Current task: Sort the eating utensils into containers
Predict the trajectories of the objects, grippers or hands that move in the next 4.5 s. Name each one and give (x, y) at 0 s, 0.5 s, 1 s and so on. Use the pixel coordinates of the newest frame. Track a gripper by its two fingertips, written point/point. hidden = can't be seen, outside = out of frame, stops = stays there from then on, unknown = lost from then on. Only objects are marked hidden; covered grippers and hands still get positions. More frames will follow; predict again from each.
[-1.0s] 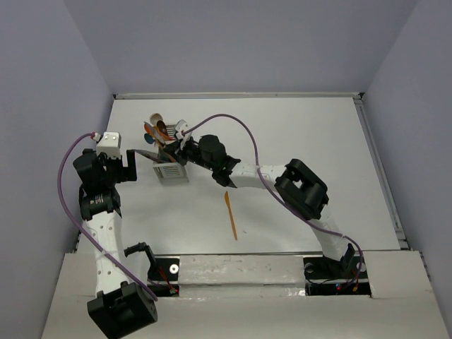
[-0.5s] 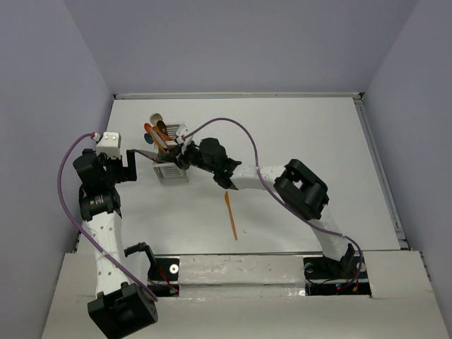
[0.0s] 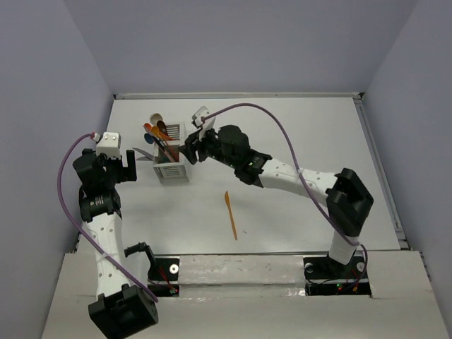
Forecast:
orange plastic knife: (231, 215) (231, 215) (233, 214) (231, 199) (181, 147) (154, 131) (160, 143) (163, 144) stops
robot's right gripper: (178, 147)/(188, 137) (228, 214)/(239, 209) (229, 219)/(237, 215) (234, 211)/(234, 211) (176, 128)/(176, 128) (157, 138)/(157, 138) (165, 153)/(165, 153) (166, 158)/(170, 151) (181, 140)/(200, 125) (280, 170)/(301, 173)

